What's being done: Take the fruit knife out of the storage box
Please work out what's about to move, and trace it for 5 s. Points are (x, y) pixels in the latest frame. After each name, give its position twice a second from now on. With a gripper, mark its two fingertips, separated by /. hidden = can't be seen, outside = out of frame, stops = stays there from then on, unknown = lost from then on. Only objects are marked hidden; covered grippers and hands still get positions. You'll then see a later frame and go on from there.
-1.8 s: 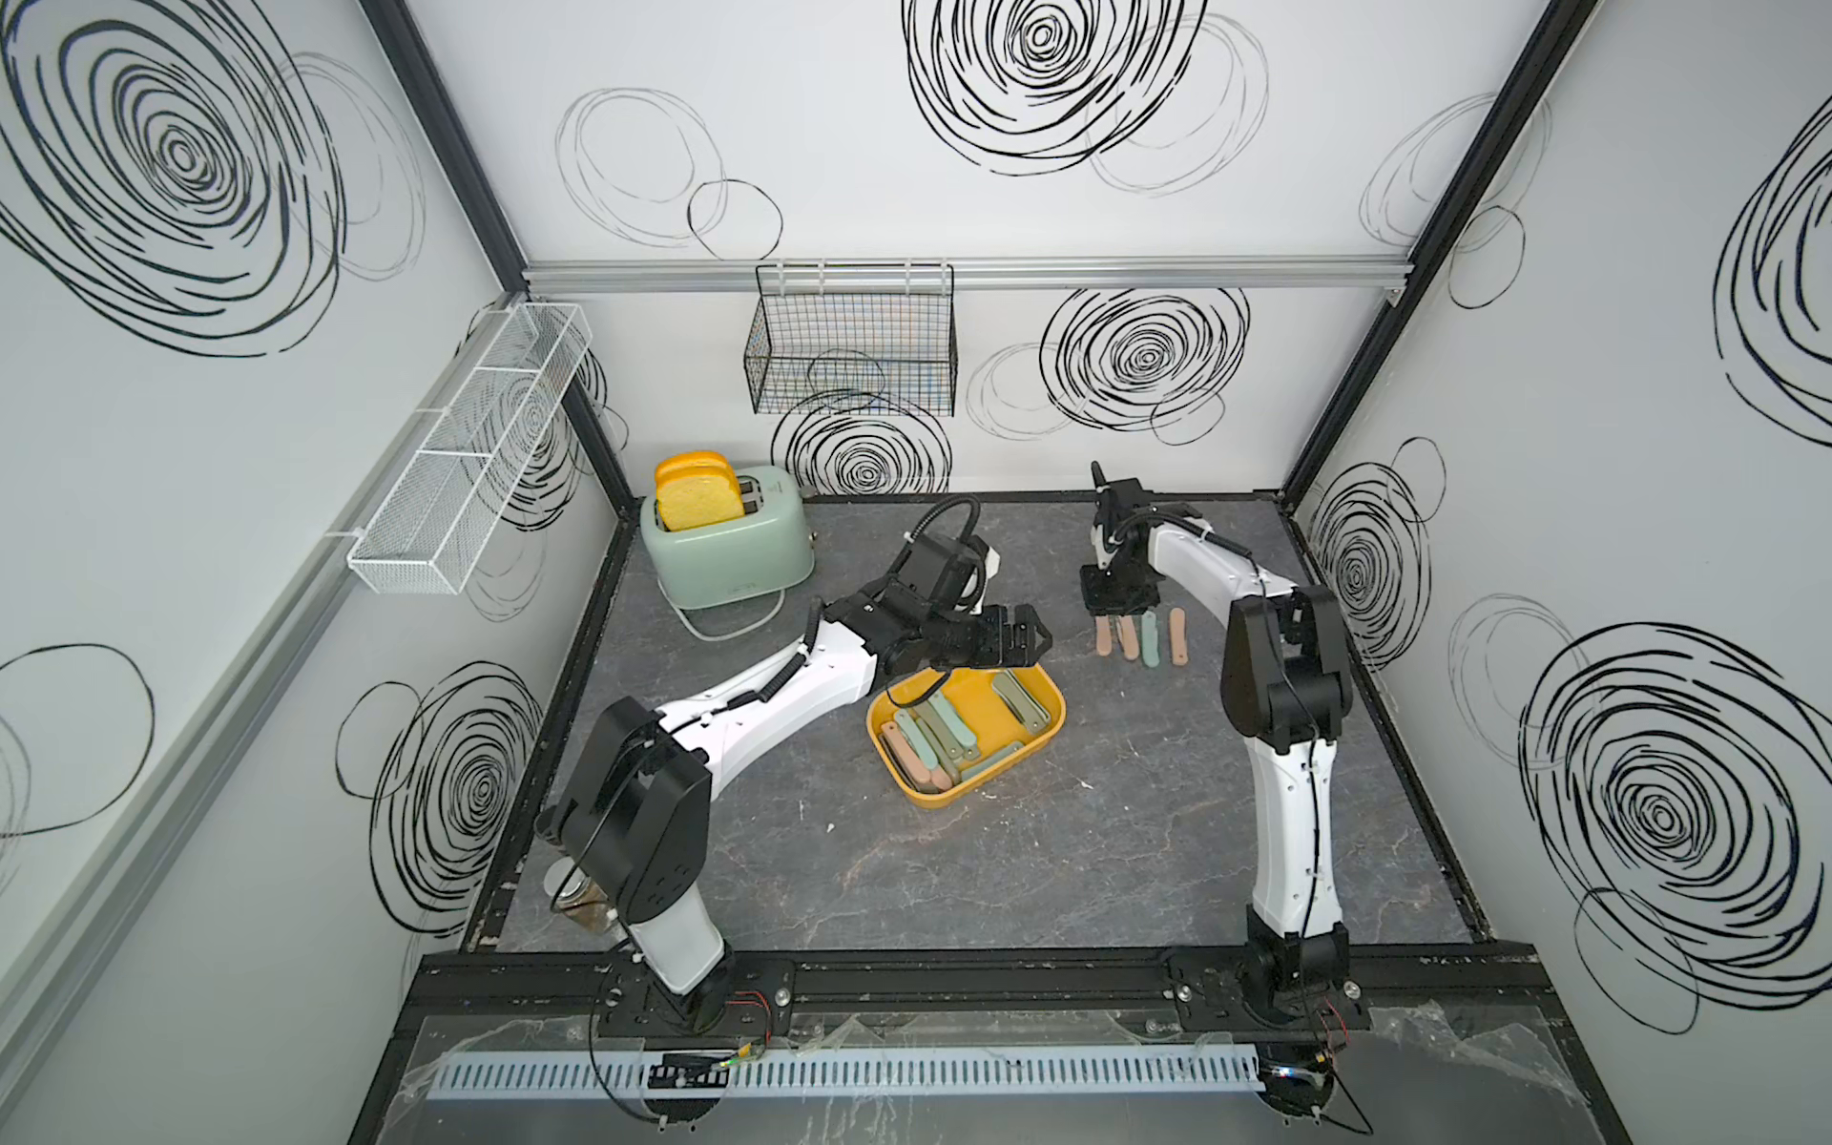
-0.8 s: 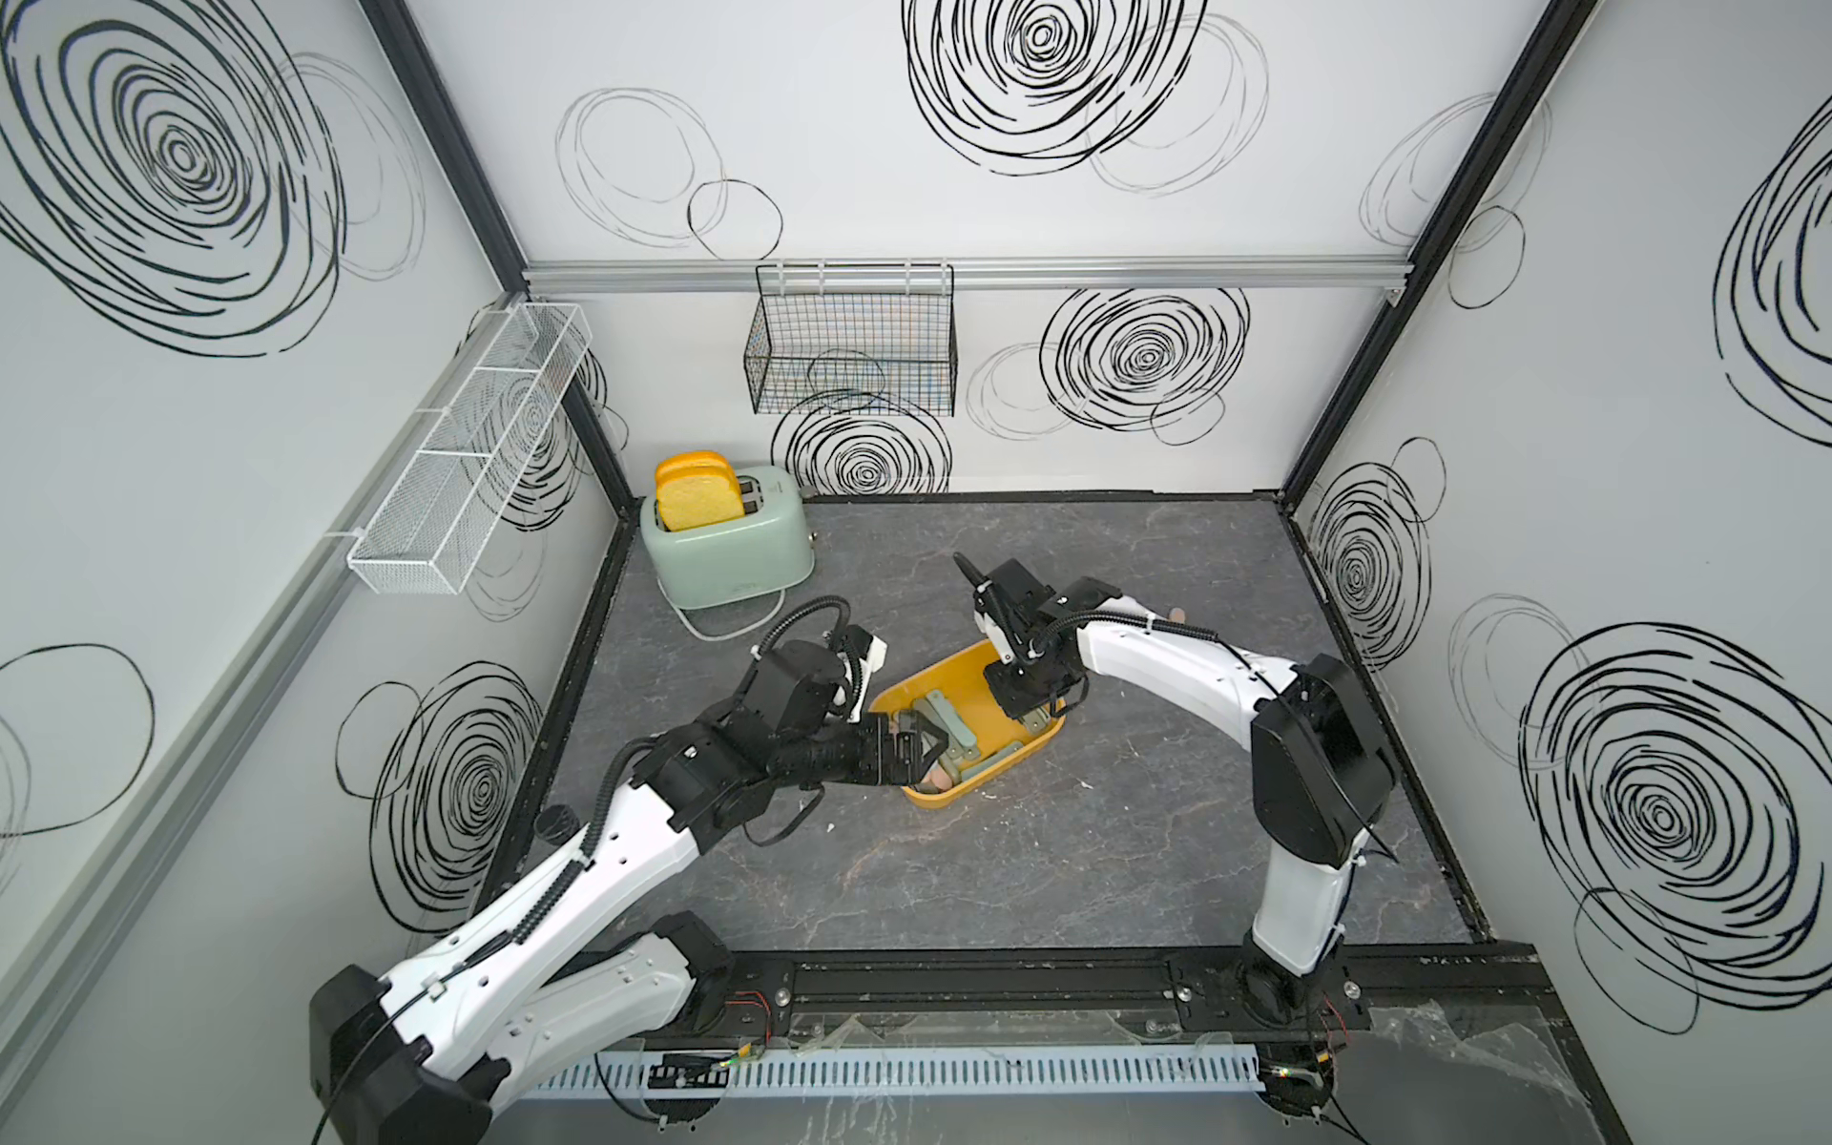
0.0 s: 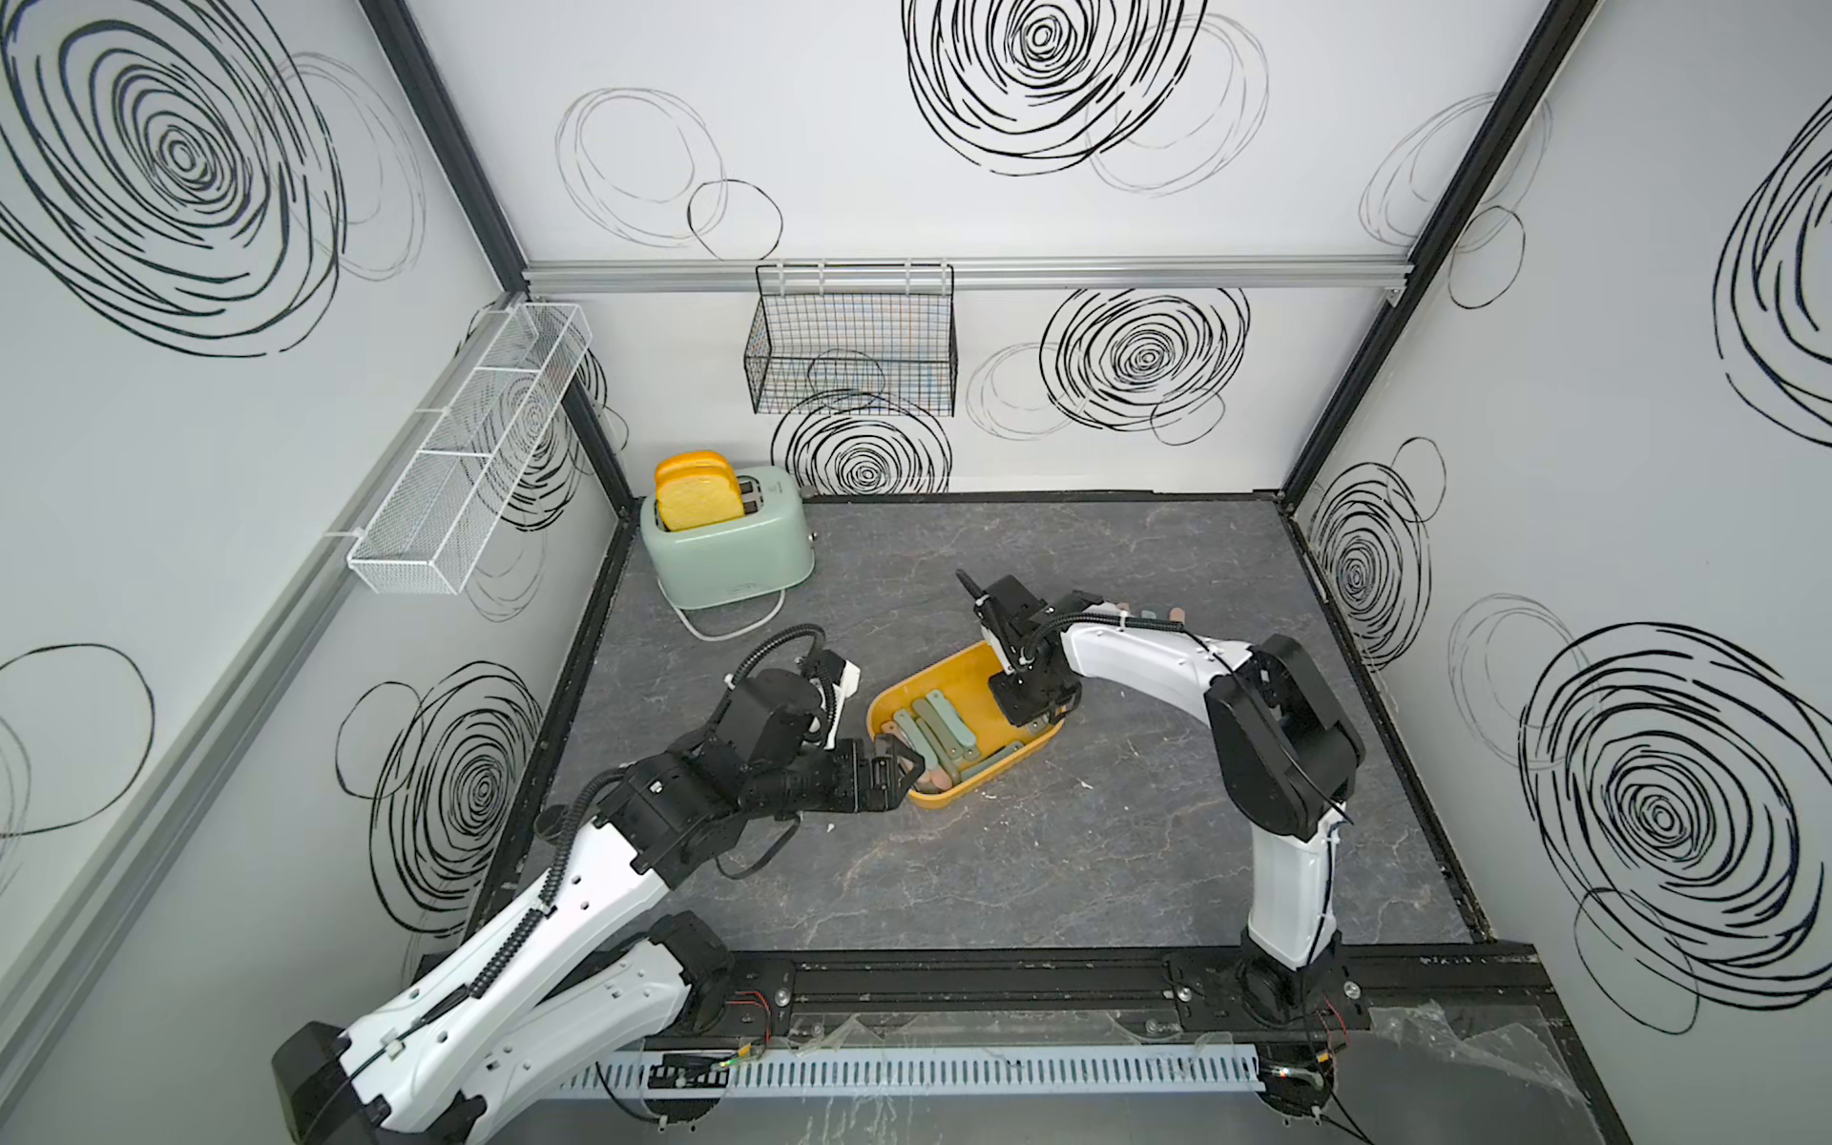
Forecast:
olive green fruit knife: (1022, 701) (1022, 701) (1022, 701) (1022, 701) (1022, 701) (1022, 701) (1022, 701) (1015, 683) (1048, 627) (1076, 622) (1080, 628)
left gripper: (922, 773)/(913, 747) (922, 773)/(913, 747) (922, 775)/(913, 749) (924, 776)/(915, 750) (920, 769)/(911, 745) (917, 763)/(906, 738) (929, 734)/(915, 708) (954, 691)/(939, 665) (992, 635)/(974, 609) (1034, 611)/(1014, 585) (1050, 605)/(1030, 579)
right gripper: (1025, 724)/(1039, 716) (1022, 718)/(1036, 710) (1015, 707)/(1029, 700) (1013, 702)/(1025, 696) (1013, 704)/(1025, 698) (1013, 698)/(1027, 692) (1011, 704)/(1026, 698) (1005, 681)/(1019, 675) (1040, 621)/(1054, 618) (1067, 612)/(1082, 611) (1072, 617)/(1089, 617)

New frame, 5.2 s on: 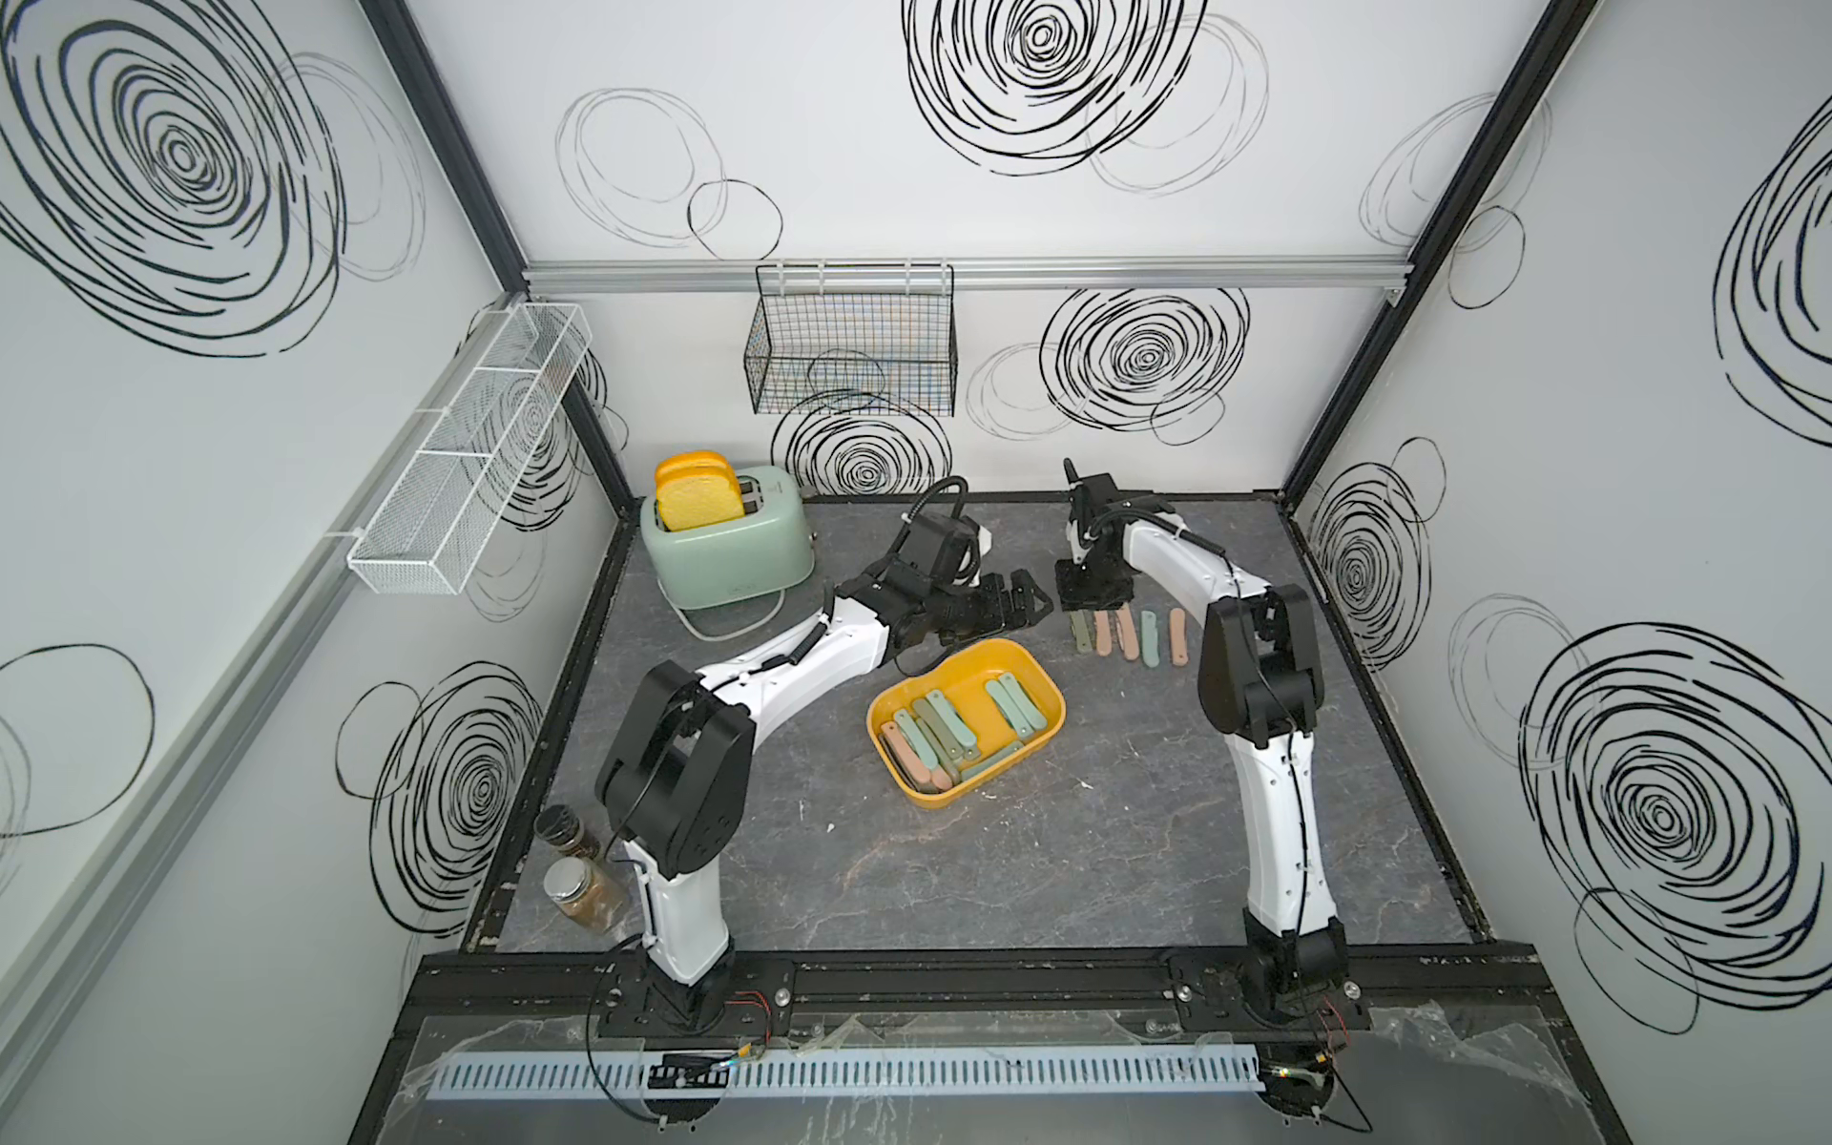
mint green fruit knife: (1005, 701) (1005, 701) (1005, 701) (1005, 701) (1006, 712) (1002, 716) (994, 705) (991, 706) (988, 703) (989, 681) (990, 660)
left gripper: (1050, 604)/(1030, 578) (999, 601)/(976, 575) (936, 687)/(913, 661) (893, 756)/(870, 730) (893, 757)/(871, 732) (893, 759)/(873, 736) (892, 759)/(873, 736) (891, 759)/(871, 736) (894, 749)/(874, 726) (913, 704)/(892, 680) (932, 659)/(909, 633)
right gripper: (1071, 615)/(1091, 615) (1022, 627)/(1039, 621) (986, 694)/(1003, 685) (988, 730)/(1005, 721) (995, 718)/(1012, 710) (993, 718)/(1008, 710) (985, 704)/(1000, 698) (980, 702)/(994, 697) (976, 697)/(990, 691) (976, 674)/(990, 668) (976, 651)/(990, 646)

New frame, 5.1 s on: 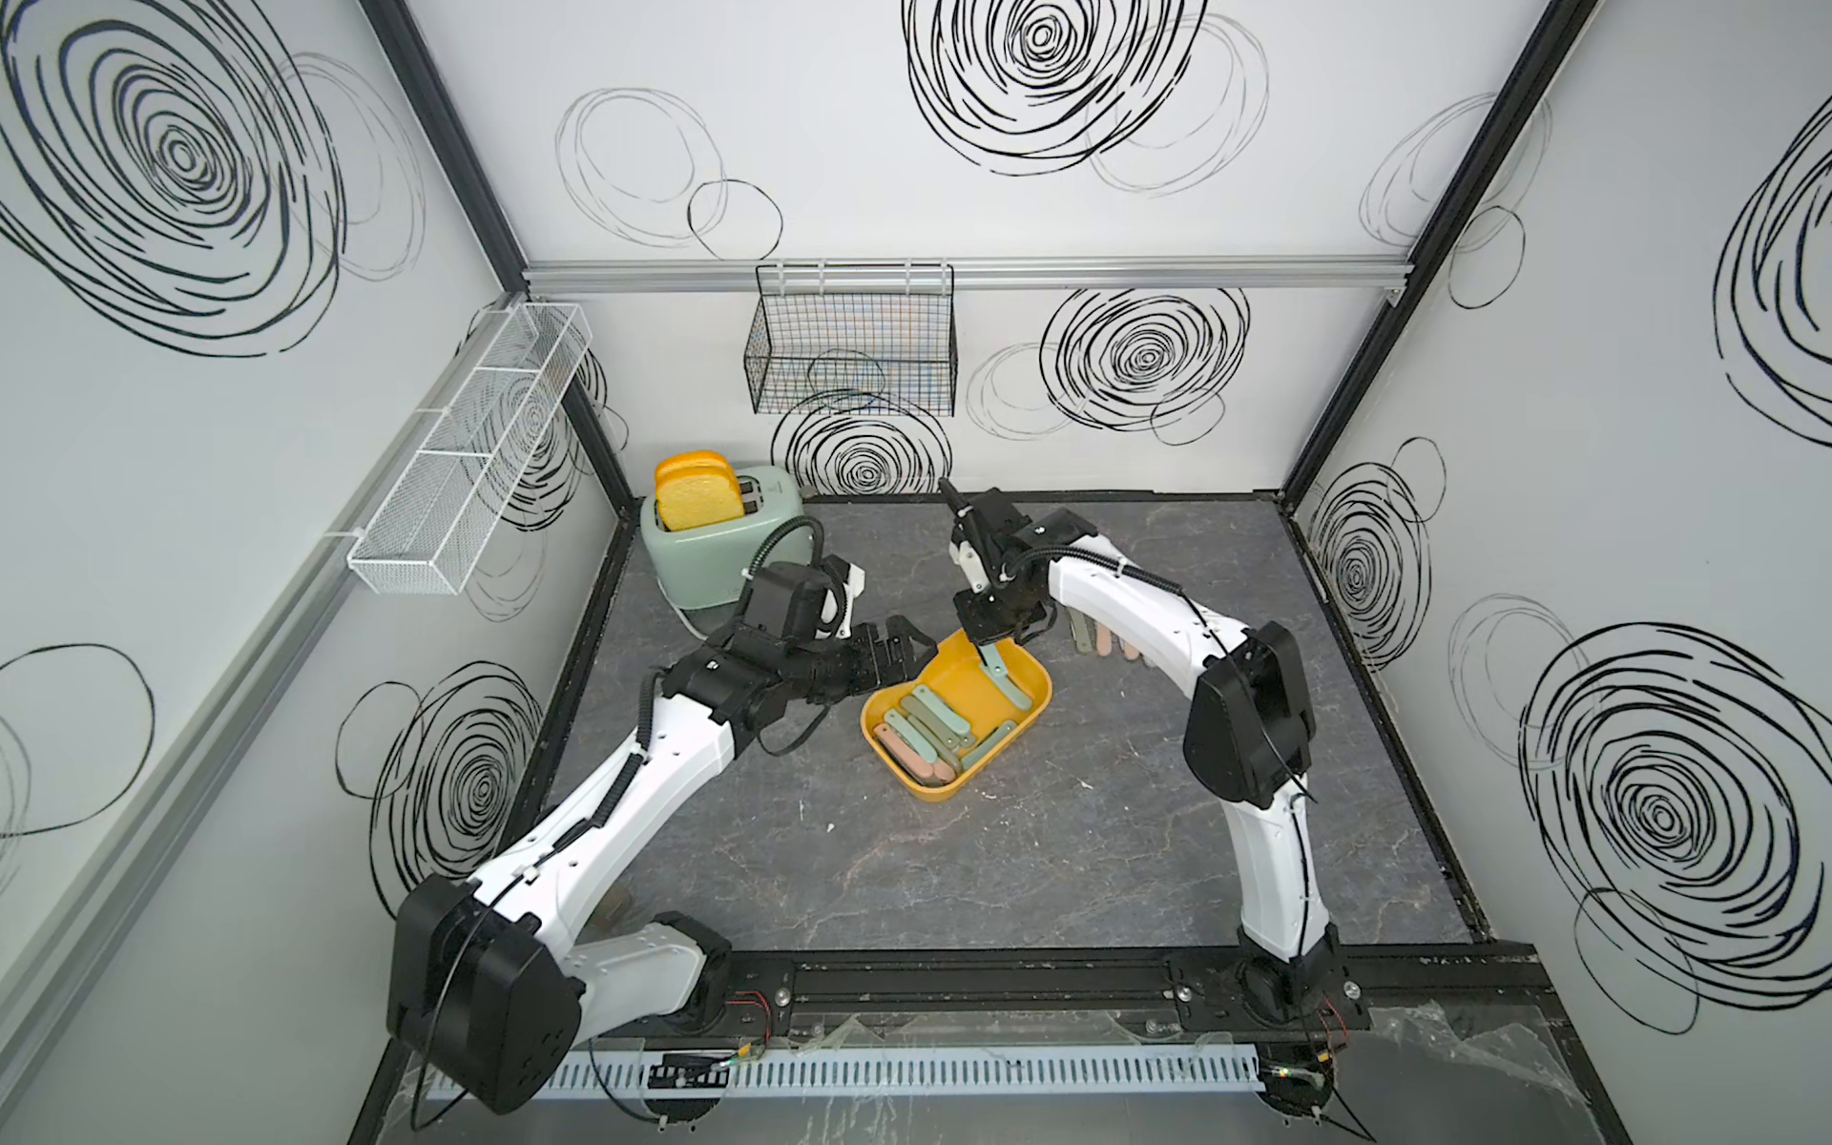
mint green fruit knife: (990, 656) (1062, 604) (1062, 627) (1057, 626) (1053, 624) hidden hidden hidden hidden hidden (1053, 624)
left gripper: (936, 650)/(913, 624) (1005, 595)/(979, 570) (1025, 593)/(999, 567) (1023, 595)/(1000, 569) (981, 622)/(956, 597) (911, 684)/(882, 660) (888, 716)/(859, 692) (884, 725)/(856, 700) (884, 727)/(856, 701) (894, 706)/(865, 683) (910, 683)/(881, 658)
right gripper: (976, 647)/(990, 641) (1050, 593)/(1065, 590) (1050, 615)/(1065, 613) (1045, 609)/(1065, 606) (1020, 635)/(1039, 630) (982, 702)/(999, 693) (984, 722)/(1001, 713) (988, 716)/(1004, 708) (986, 703)/(1000, 697) (987, 698)/(1001, 690) (988, 687)/(1002, 678)

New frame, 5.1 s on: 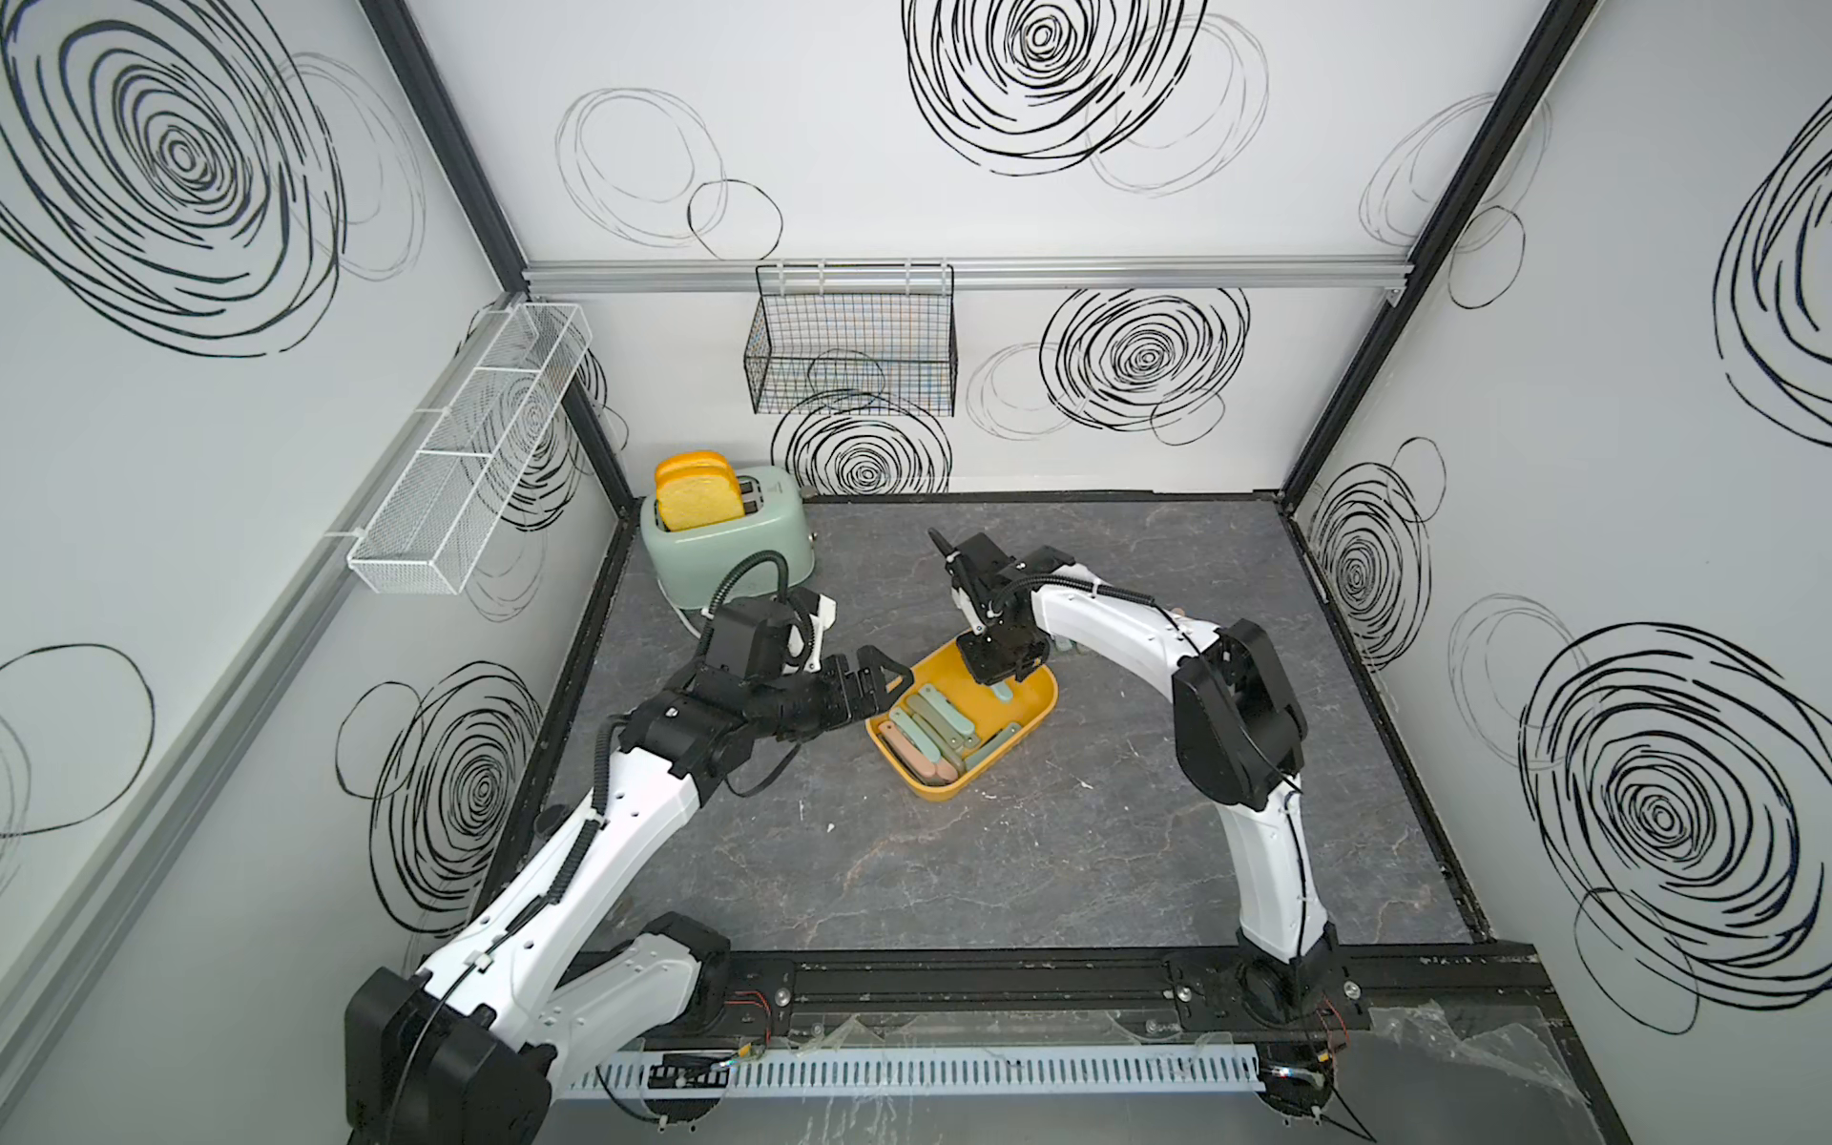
mint green fruit knife: (996, 681) (1018, 626) (1028, 621) (1030, 628) (1030, 630) hidden hidden hidden hidden hidden hidden
mint green fruit knife: (948, 710) (948, 710) (948, 710) (948, 710) (948, 710) (948, 710) (948, 710) (951, 712) (957, 706) (962, 696) (1007, 668)
left gripper: (913, 678)/(884, 653) (956, 641)/(929, 615) (990, 610)/(965, 587) (993, 610)/(967, 585) (985, 618)/(959, 595) (929, 685)/(901, 662) (892, 734)/(864, 711) (880, 752)/(851, 729) (879, 752)/(850, 729) (879, 750)/(850, 727) (903, 726)/(876, 701)
right gripper: (988, 684)/(1002, 676) (1009, 627)/(1023, 622) (1016, 618)/(1030, 615) (1018, 623)/(1033, 620) (1019, 627)/(1039, 621) (974, 678)/(992, 671) (950, 713)/(967, 705) (946, 721)/(964, 712) (950, 709)/(966, 701) (953, 696)/(967, 687) (998, 669)/(1012, 663)

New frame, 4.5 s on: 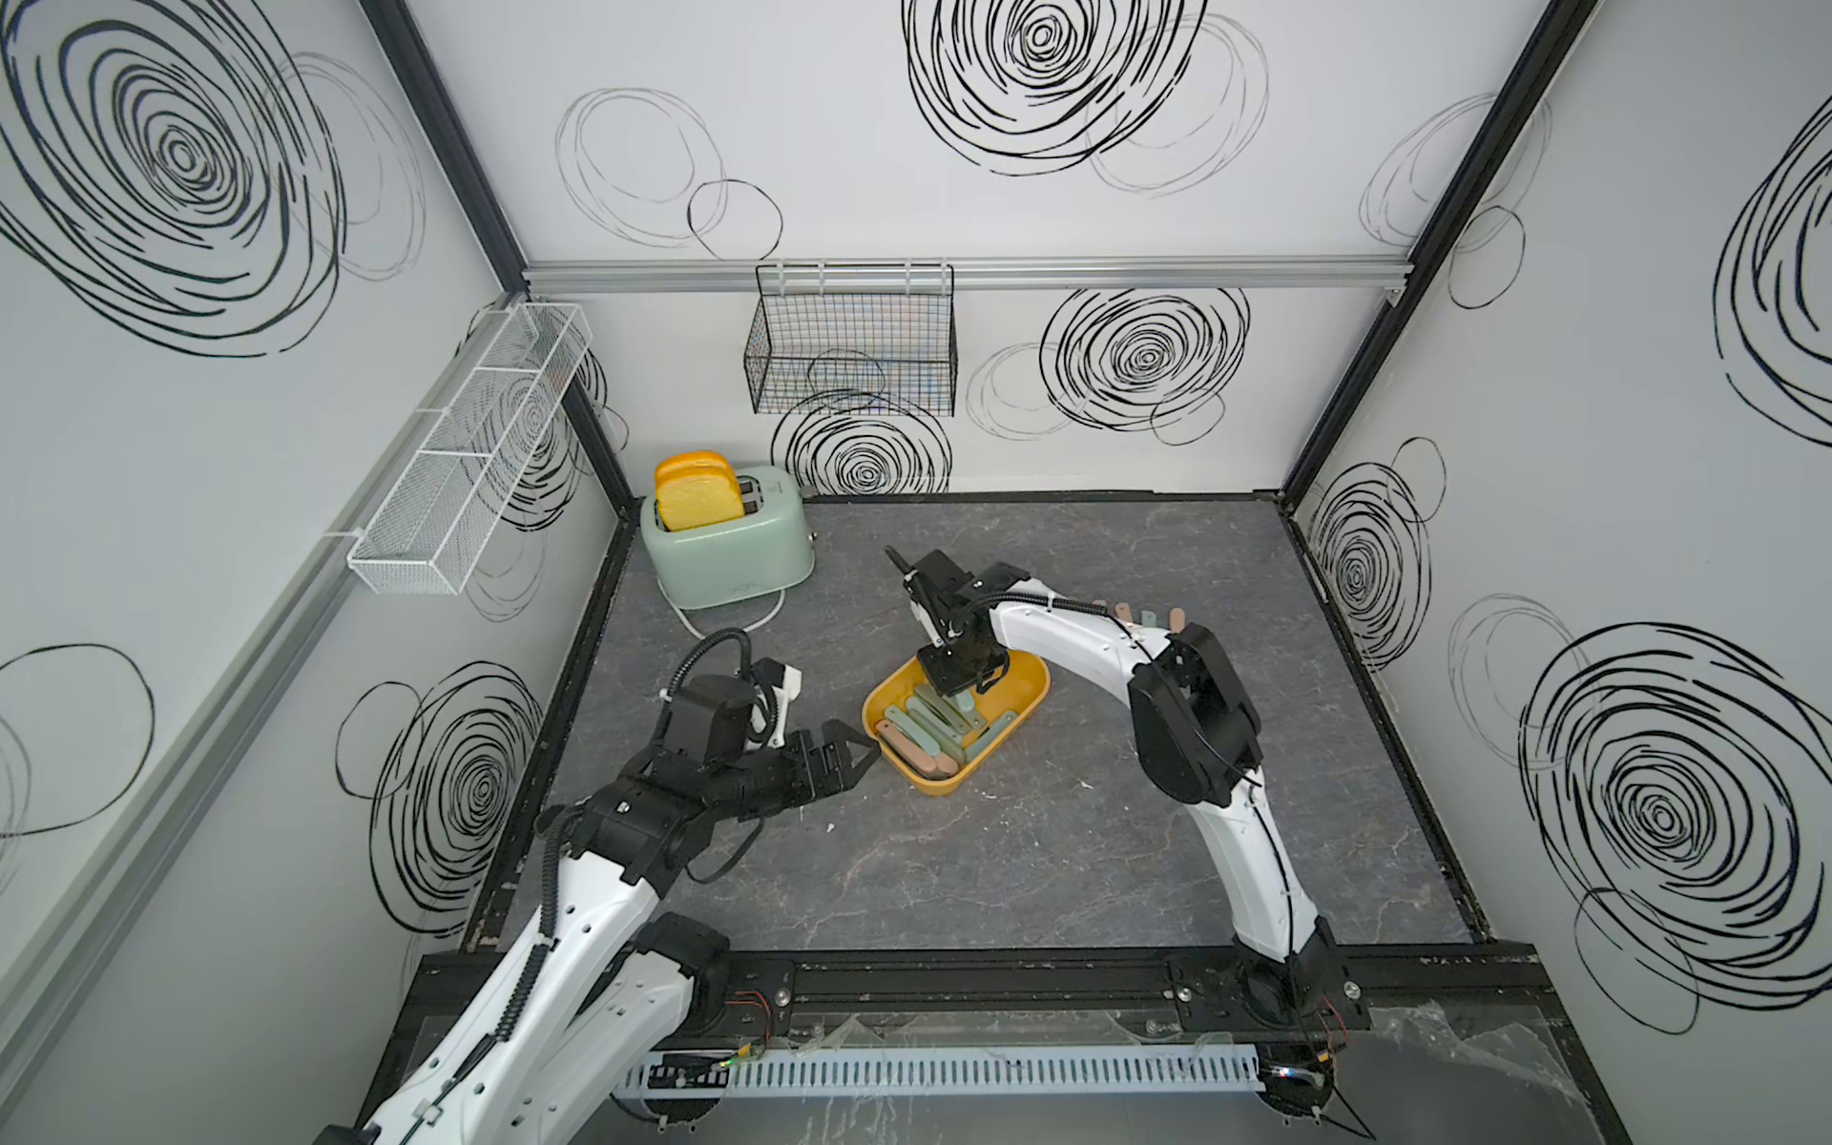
mint green fruit knife: (962, 696) (1007, 668) (1080, 674) (1150, 701) (1165, 704) (1165, 704) (1165, 704) (1165, 704) (1165, 704) hidden hidden
left gripper: (879, 750)/(850, 727) (903, 726)/(876, 701) (959, 719)/(936, 692) (1025, 731)/(1004, 701) (1045, 736)/(1022, 704) (1003, 715)/(980, 685) (937, 693)/(913, 665) (888, 718)/(859, 696) (870, 744)/(842, 721) stops
right gripper: (953, 696)/(967, 687) (998, 669)/(1012, 663) (1071, 676)/(1086, 672) (1141, 702)/(1155, 702) (1156, 709)/(1174, 709) (1138, 690)/(1158, 689) (1088, 666)/(1107, 663) (982, 693)/(999, 684) (965, 710)/(982, 701) stops

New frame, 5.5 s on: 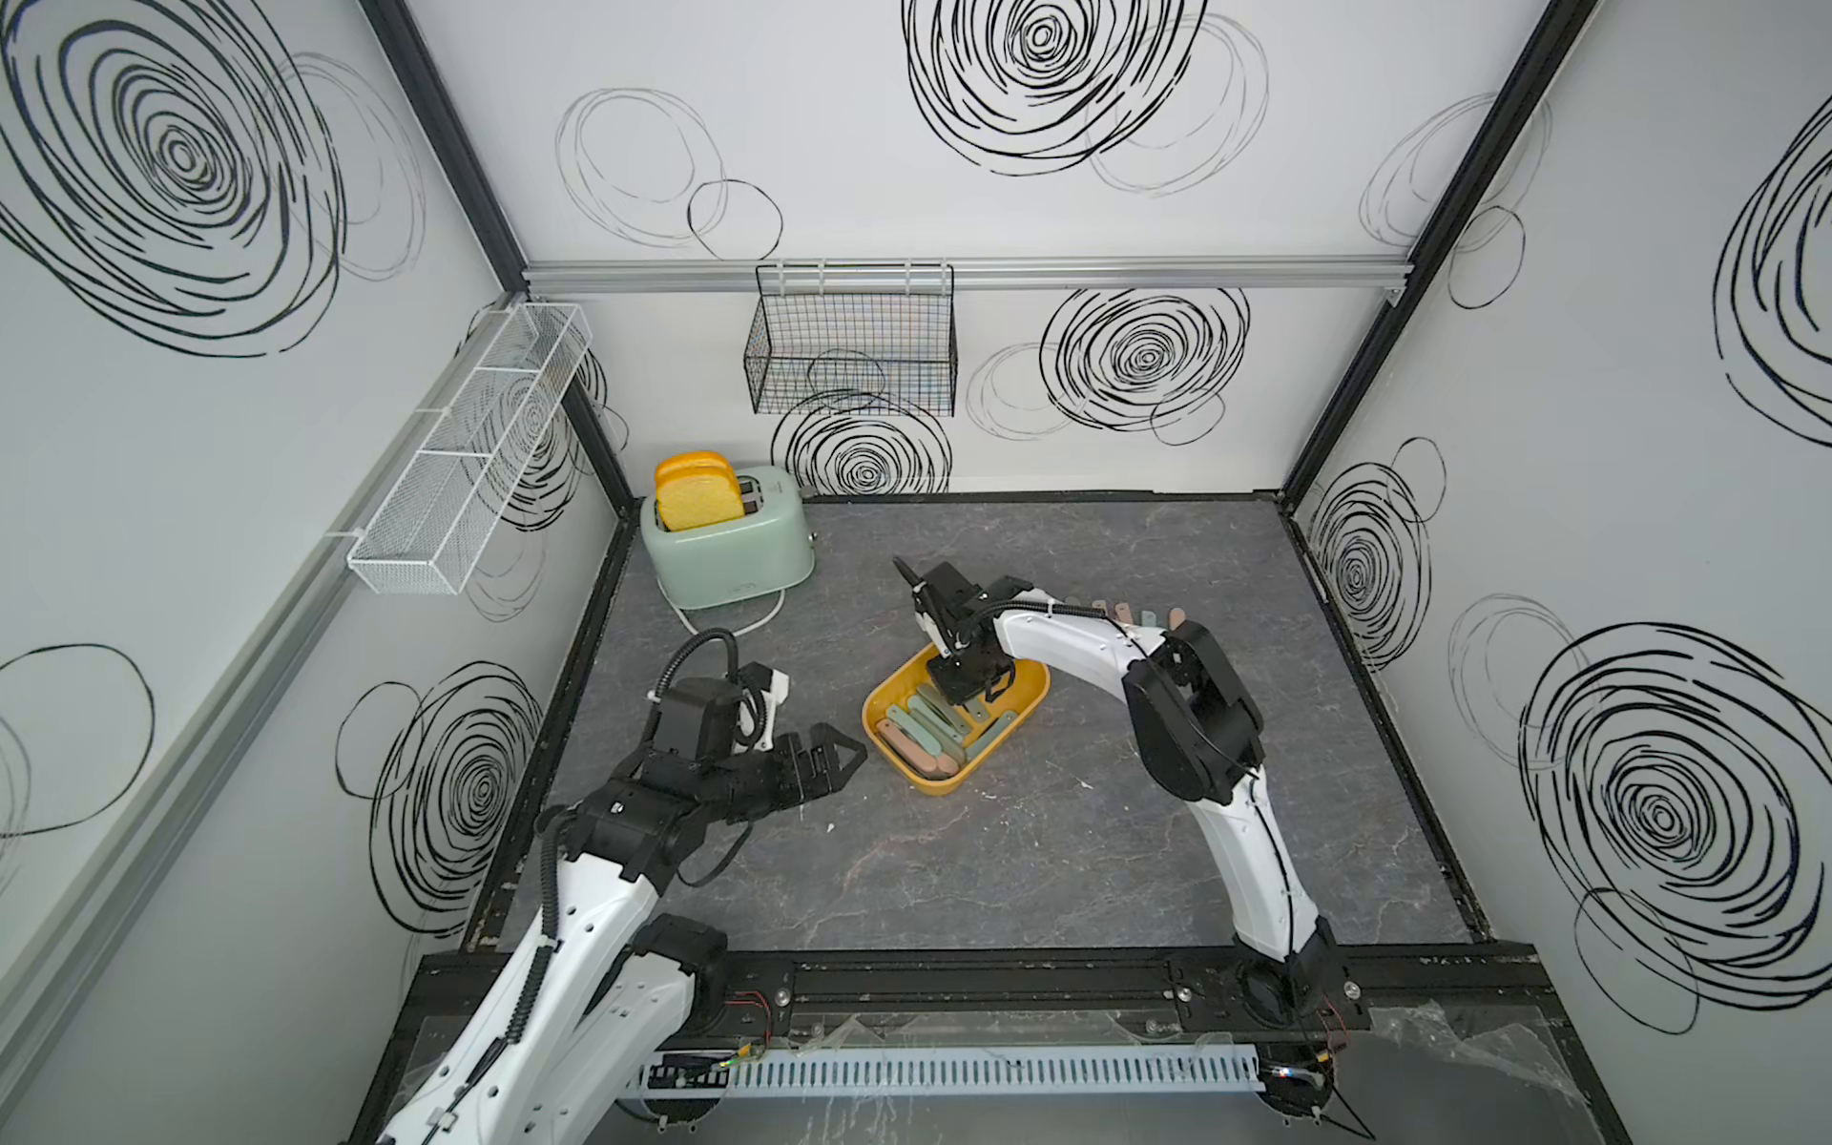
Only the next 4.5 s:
olive green fruit knife: (967, 701) (973, 692) (988, 668) (1067, 676) (1145, 710) (1143, 708) (1142, 707) (1142, 707) (1142, 707) hidden
left gripper: (865, 750)/(836, 727) (872, 729)/(841, 706) (907, 715)/(877, 689) (974, 723)/(947, 693) (1036, 747)/(1013, 716) (1033, 747)/(1010, 716) (1022, 738)/(999, 707) (944, 723)/(915, 696) (885, 734)/(854, 710) (863, 755)/(832, 732)
right gripper: (959, 704)/(973, 696) (965, 693)/(979, 684) (978, 666)/(992, 660) (1057, 672)/(1071, 668) (1136, 704)/(1151, 704) (1135, 701)/(1151, 701) (1130, 691)/(1149, 689) (1042, 689)/(1060, 682) (970, 697)/(987, 688) (945, 712)/(962, 703)

